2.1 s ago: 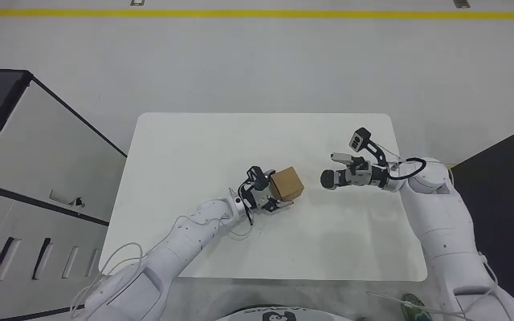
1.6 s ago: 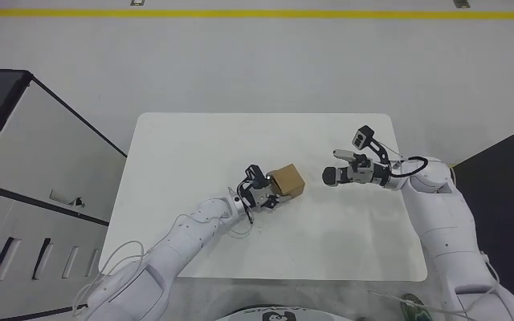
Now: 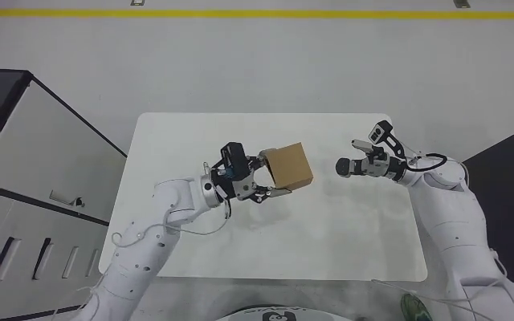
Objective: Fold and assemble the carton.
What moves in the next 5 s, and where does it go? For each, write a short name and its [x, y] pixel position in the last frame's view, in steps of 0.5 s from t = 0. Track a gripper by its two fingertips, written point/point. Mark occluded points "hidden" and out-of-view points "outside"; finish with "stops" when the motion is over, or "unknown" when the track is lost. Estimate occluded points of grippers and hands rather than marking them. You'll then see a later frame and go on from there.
brown cardboard carton: [288, 167] [284, 158] [284, 147] [284, 141] [284, 135] [284, 129] [286, 127] [291, 123] [288, 106] [278, 104] [268, 102]
robot's left gripper: [278, 152]/[291, 190] [270, 137]/[283, 184] [272, 120]/[283, 173] [275, 98]/[283, 165] [275, 98]/[283, 164] [273, 94]/[282, 162] [279, 85]/[283, 163] [282, 87]/[291, 159] [271, 82]/[289, 140] [268, 95]/[284, 137] [258, 105]/[261, 111]

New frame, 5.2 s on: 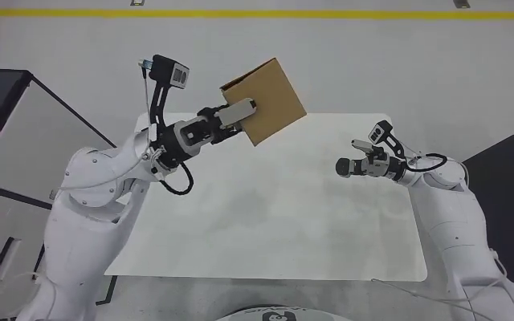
brown cardboard carton: [263, 101] [246, 89] [241, 95] [234, 95] [229, 90] [224, 85] [234, 95] [247, 109] [236, 120] [228, 135] [225, 143]
robot's left gripper: [259, 107]/[255, 105] [249, 111]/[229, 80] [252, 119]/[224, 81] [247, 127]/[203, 74] [250, 133]/[209, 78] [243, 126]/[205, 71] [251, 129]/[211, 72] [261, 140]/[224, 88] [250, 155]/[204, 105] [245, 156]/[194, 107] [251, 168]/[198, 124]

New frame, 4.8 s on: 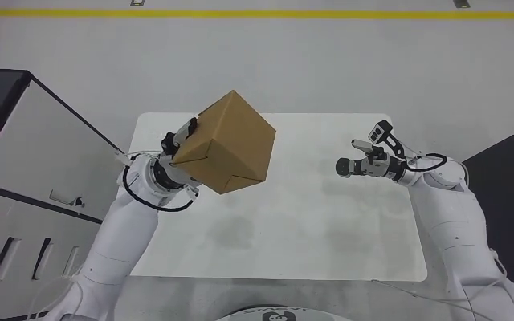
brown cardboard carton: [225, 143] [228, 141] [238, 133] [252, 137] [252, 127] [258, 123] [263, 118] [260, 114] [252, 108] [251, 116] [248, 125]
robot's left gripper: [249, 168]/[195, 124] [253, 162]/[197, 128] [254, 142]/[201, 122] [259, 129]/[245, 152] [247, 107]/[250, 151] [252, 100]/[260, 152] [248, 85]/[260, 141] [251, 92]/[257, 136] [247, 99]/[248, 123] [247, 116]/[244, 121] [250, 137]/[240, 121]

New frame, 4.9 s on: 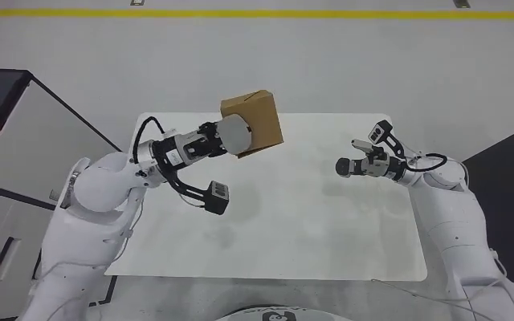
brown cardboard carton: [251, 124] [234, 129] [240, 133] [246, 137] [252, 140] [243, 133] [248, 140] [255, 145] [262, 148] [270, 154] [281, 167]
robot's left gripper: [249, 130]/[243, 121] [233, 150]/[226, 118] [230, 164]/[225, 124] [240, 164]/[234, 133] [248, 143]/[245, 144] [232, 116]/[242, 146] [240, 123]/[248, 161] [244, 112]/[254, 160] [257, 130]/[262, 171] [260, 134]/[265, 172] [275, 152]/[279, 189]

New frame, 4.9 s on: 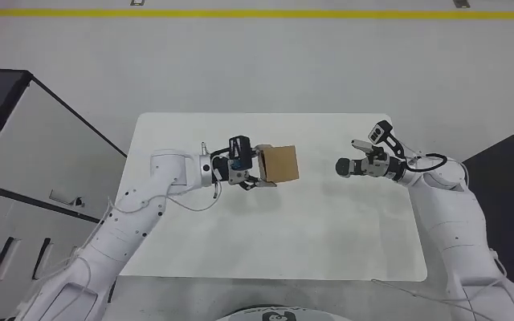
brown cardboard carton: [279, 165] [288, 177] [279, 181] [275, 183] [268, 184] [265, 184] stops
robot's left gripper: [271, 147]/[276, 184] [283, 160]/[284, 194] [275, 166]/[276, 198] [272, 167]/[274, 196] [262, 171]/[265, 198] [262, 172]/[265, 199] [259, 171]/[262, 200] [253, 166]/[257, 204] [239, 160]/[245, 198] [227, 150]/[234, 192] [202, 154]/[209, 206]

